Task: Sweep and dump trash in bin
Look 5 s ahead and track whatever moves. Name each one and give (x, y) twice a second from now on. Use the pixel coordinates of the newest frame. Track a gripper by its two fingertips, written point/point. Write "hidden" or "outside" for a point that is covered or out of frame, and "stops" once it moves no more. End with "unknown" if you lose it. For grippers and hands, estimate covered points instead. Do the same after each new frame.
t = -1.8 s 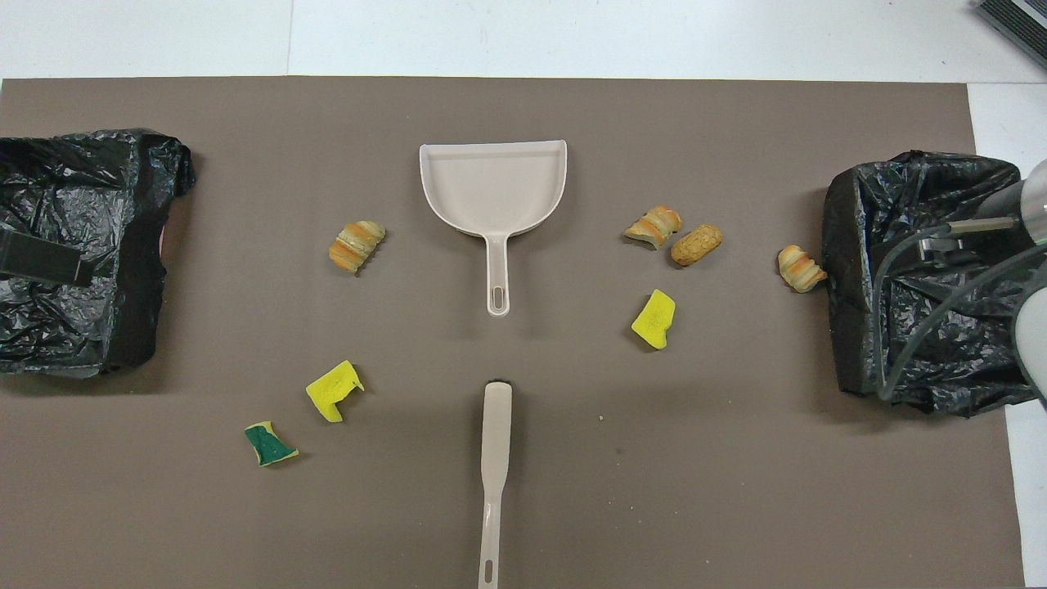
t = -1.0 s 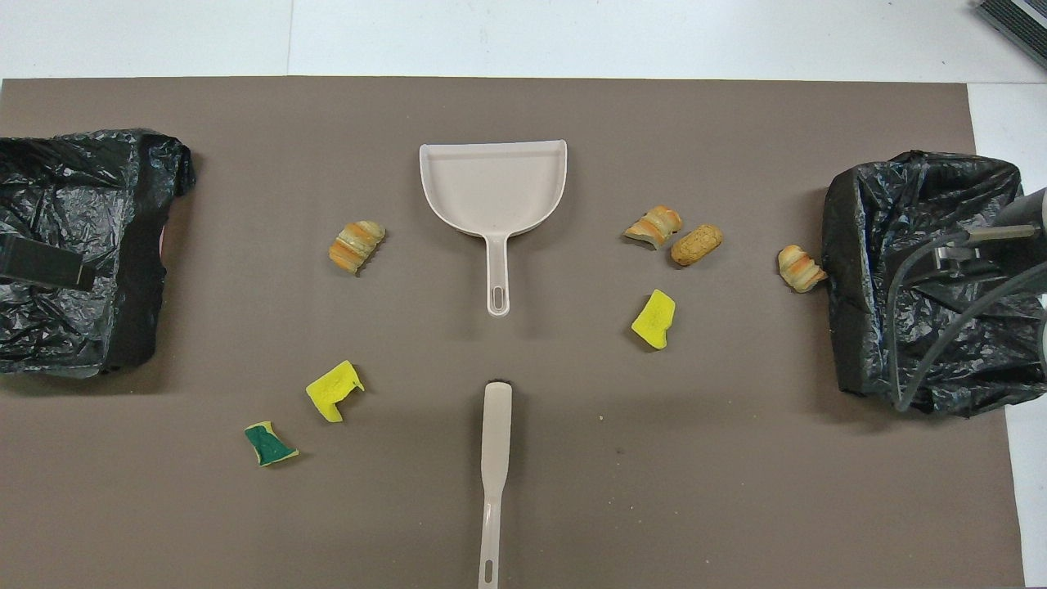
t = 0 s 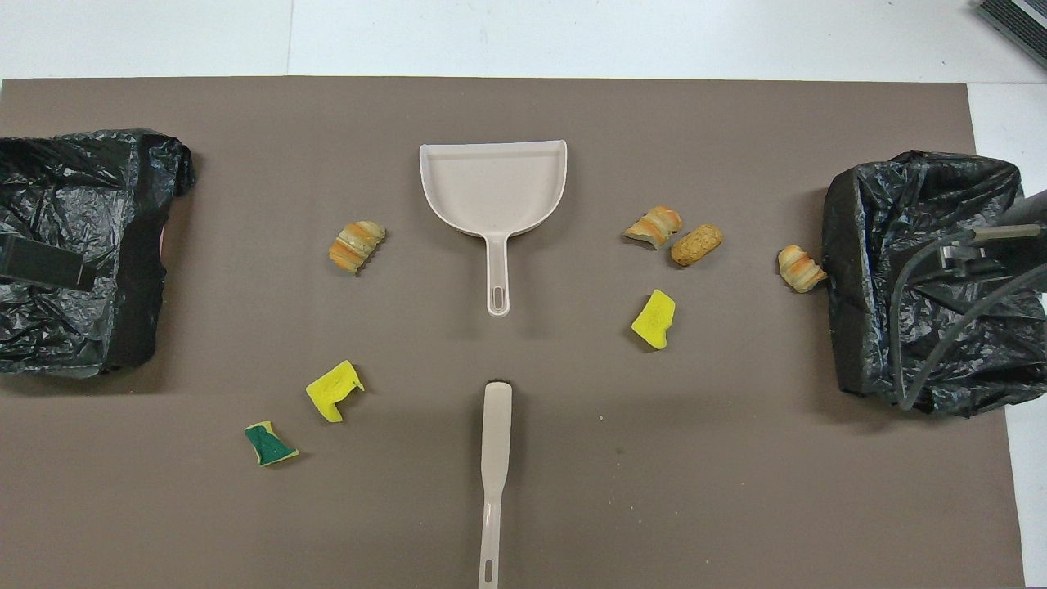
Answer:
robot's left gripper: (76, 277)/outside (77, 277)/outside (80, 277)/outside (81, 277)/outside (82, 277)/outside (149, 308)/(49, 291) (269, 409)/(177, 389) (398, 452)/(317, 436) (462, 482)/(389, 469) (500, 511)/(436, 495) (501, 524)/(440, 506)
robot's right gripper: (987, 280)/(895, 282) (987, 280)/(895, 282) (987, 280)/(895, 282) (987, 280)/(895, 282) (967, 276)/(876, 281) (880, 272)/(807, 291) (752, 264)/(685, 279) (610, 260)/(545, 267) (532, 260)/(473, 264) (525, 270)/(479, 273) (514, 274)/(494, 276)

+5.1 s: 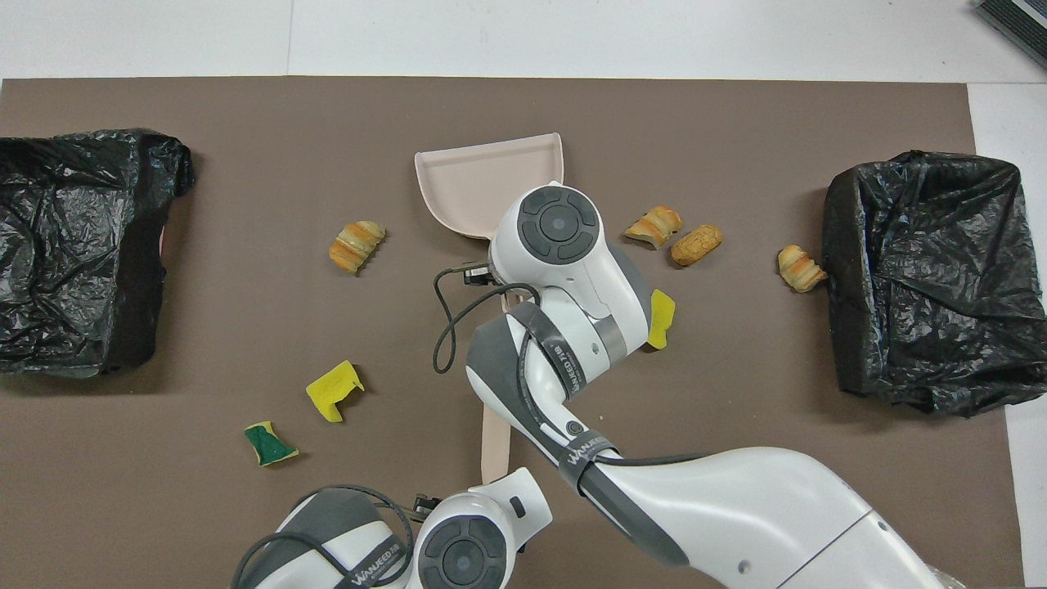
beige dustpan: (492, 198) (509, 198) (576, 198) (594, 252) (600, 285) (602, 299) (599, 308) (596, 321) (582, 328) stops
beige hand brush: (494, 479) (493, 479) (487, 479) (462, 479) (418, 483) (286, 502) (234, 509) (234, 512) (255, 488) (313, 439) (372, 399)
yellow sponge piece: (334, 389) (334, 389) (334, 389) (334, 389) (334, 389) (334, 389) (334, 389) (334, 389) (334, 389) (368, 357) (413, 324)
green and yellow sponge piece: (270, 445) (270, 445) (270, 445) (270, 445) (270, 445) (270, 445) (270, 445) (270, 445) (278, 440) (334, 395) (398, 356)
robot's left gripper: (501, 525)/(440, 507) (492, 523)/(449, 510) (477, 518)/(462, 512) (441, 521)/(424, 517) (383, 534)/(364, 535) (284, 554)/(261, 561) (241, 547)/(220, 558) (261, 529)/(243, 540) (303, 503)/(285, 511) (367, 441)/(350, 447) (404, 418)/(387, 421)
robot's right gripper: (514, 274)/(495, 276) (581, 257)/(562, 265) (675, 272)/(659, 285) (688, 298)/(679, 316) (697, 306)/(692, 326) (697, 306)/(692, 326) (694, 307)/(692, 328) (675, 306)/(676, 327) (668, 308)/(670, 328) stops

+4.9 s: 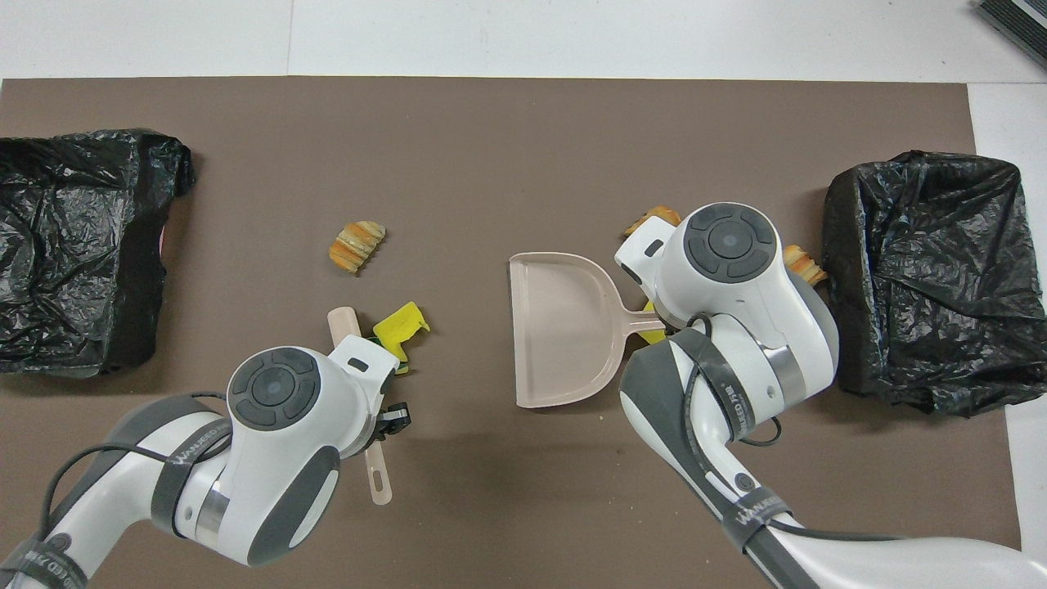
beige hand brush: (360, 401) (424, 393) (466, 373) (491, 352) (439, 326) (339, 293) (287, 288) (278, 291) (366, 322) (473, 369) (493, 380)
striped pastry piece: (357, 245) (357, 245) (357, 245) (357, 245) (357, 245) (357, 245) (357, 245) (363, 246) (422, 264) (511, 294) (526, 295)
yellow sponge piece: (399, 327) (474, 308) (504, 298) (525, 290) (520, 291) (520, 291) (520, 291) (520, 291) (524, 289) (544, 290) (567, 293)
green and yellow sponge piece: (383, 357) (463, 355) (494, 345) (516, 337) (514, 339) (514, 339) (514, 339) (514, 339) (516, 341) (524, 349) (530, 356)
robot's left gripper: (397, 420)/(380, 424) (428, 428)/(412, 426) (487, 422)/(471, 418) (501, 386)/(484, 383) (449, 367)/(431, 366) (318, 327)/(301, 326) (245, 320)/(227, 317) (269, 328)/(252, 324) (384, 362)/(369, 356) (477, 413)/(461, 406) (496, 414)/(479, 408)

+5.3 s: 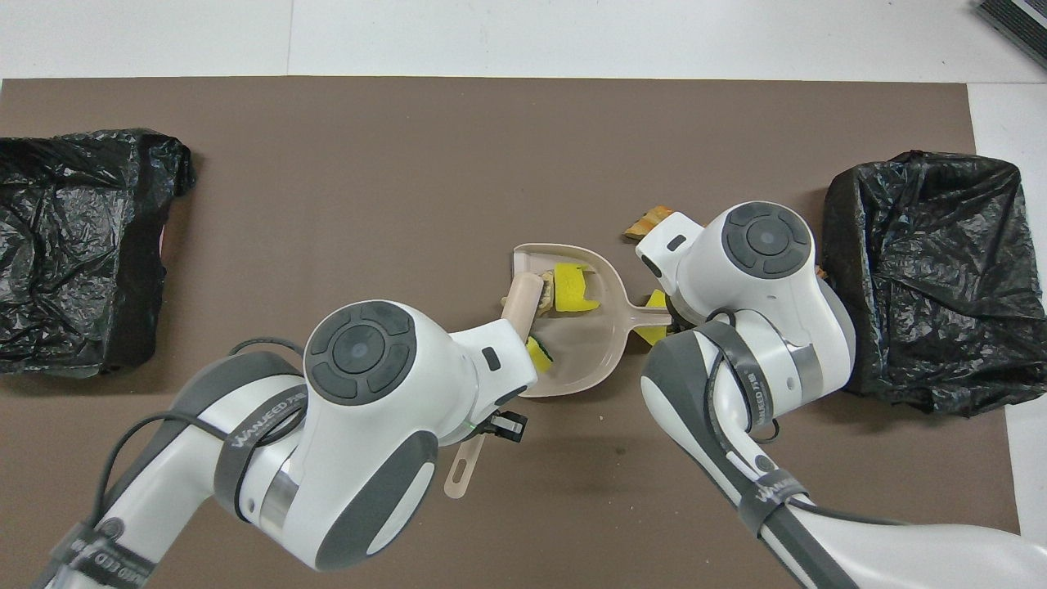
beige dustpan: (581, 319) (563, 303) (578, 279) (604, 248) (634, 248) (726, 255) (873, 286) (1014, 278) (1023, 273) (1032, 265) (1039, 273)
beige hand brush: (496, 380) (475, 408) (468, 443) (465, 495) (483, 510) stops
striped pastry piece: (532, 293) (516, 278) (529, 257) (554, 229) (579, 230) (667, 239) (811, 271) (918, 272) (896, 293) (887, 311) (887, 311)
yellow sponge piece: (573, 290) (558, 275) (573, 249) (602, 216) (629, 216) (718, 222) (860, 249) (1010, 239) (1002, 240) (987, 241) (994, 246)
green and yellow sponge piece: (532, 355) (511, 337) (536, 310) (580, 274) (609, 276) (701, 285) (852, 317) (1008, 311) (1007, 305) (998, 296) (991, 302)
robot's left gripper: (489, 423)/(471, 417) (466, 462)/(446, 459) (445, 494)/(425, 495) (487, 546)/(469, 547) (495, 551)/(478, 553) (498, 545)/(480, 546) (497, 544)/(479, 545) (520, 520)/(460, 525) (525, 423)/(455, 423) (419, 318)/(340, 315) (238, 255)/(149, 255)
robot's right gripper: (671, 306)/(671, 326) (648, 299)/(646, 319) (674, 261)/(672, 282) (713, 246)/(712, 267) (774, 244)/(775, 266) (874, 249)/(879, 273) outside outside outside outside outside

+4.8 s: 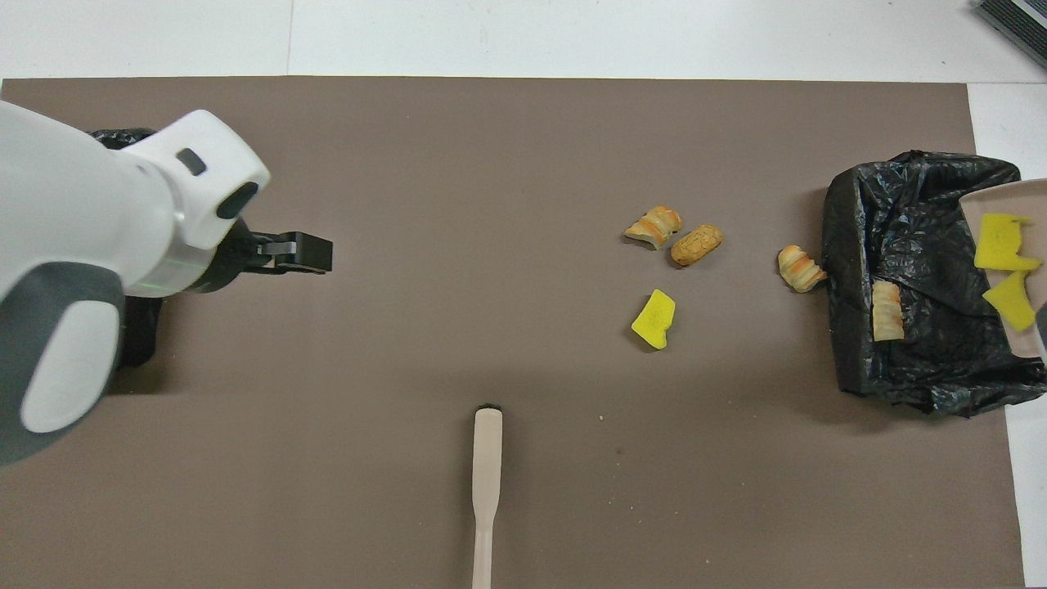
beige dustpan: (1041, 267) (1036, 284) (1032, 294) (1022, 282) (984, 270) (934, 251) (857, 222) (759, 201) (647, 210) (548, 220) (509, 230)
yellow sponge piece: (1003, 244) (976, 252) (953, 260) (934, 262) hidden hidden (937, 255) hidden hidden (937, 255) (937, 255)
green and yellow sponge piece: (1009, 299) (955, 307) (949, 309) (964, 303) hidden (965, 296) hidden hidden hidden (965, 296) (965, 296)
robot's left gripper: (308, 260)/(223, 262) (143, 272)/(45, 270) (109, 292)/(5, 288) (87, 291)/outside (82, 288)/outside (83, 286)/outside (88, 292)/outside (91, 299)/outside (93, 300)/outside (96, 296)/outside (103, 271)/outside
robot's right gripper: outside outside outside outside outside outside/(1042, 267) (960, 253)/(947, 276) (840, 278)/(820, 291) (667, 297)/(645, 300) (547, 307)/(526, 306) (516, 309)/(479, 307)

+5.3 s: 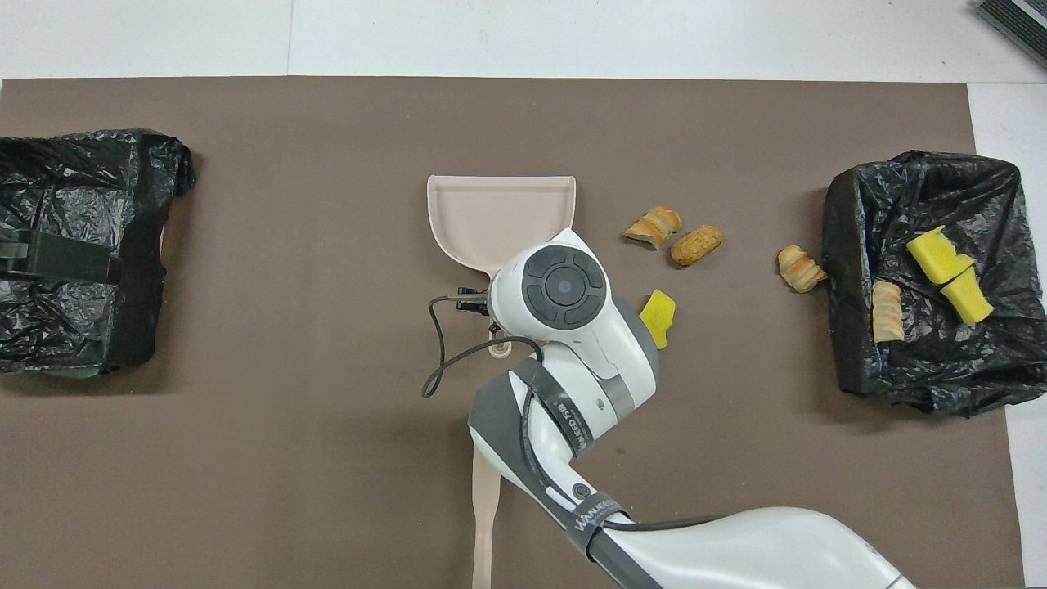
beige hand brush: (486, 504) (486, 504) (486, 504) (486, 505) (488, 506) (497, 505) (548, 486) (661, 430) (794, 370) (819, 318) (831, 291)
robot's left gripper: (139, 253)/(37, 244) (212, 233)/(120, 219) (310, 217)/(224, 209) (418, 248)/(345, 242) (482, 268)/(416, 265) (497, 285)/(435, 281) (514, 290)/(454, 286) (514, 298)/(465, 295) (515, 304)/(468, 300) (502, 299)/(482, 297) (477, 298)/(457, 291)
robot's right gripper: (538, 323)/(476, 319) (517, 427)/(454, 419) (524, 535)/(460, 525) (532, 555)/(476, 545) (518, 552)/(470, 545) (503, 549)/(486, 548) (533, 537)/(515, 534) (665, 477)/(646, 475) (825, 388)/(805, 388) (840, 332)/(820, 333) (846, 311)/(827, 313)

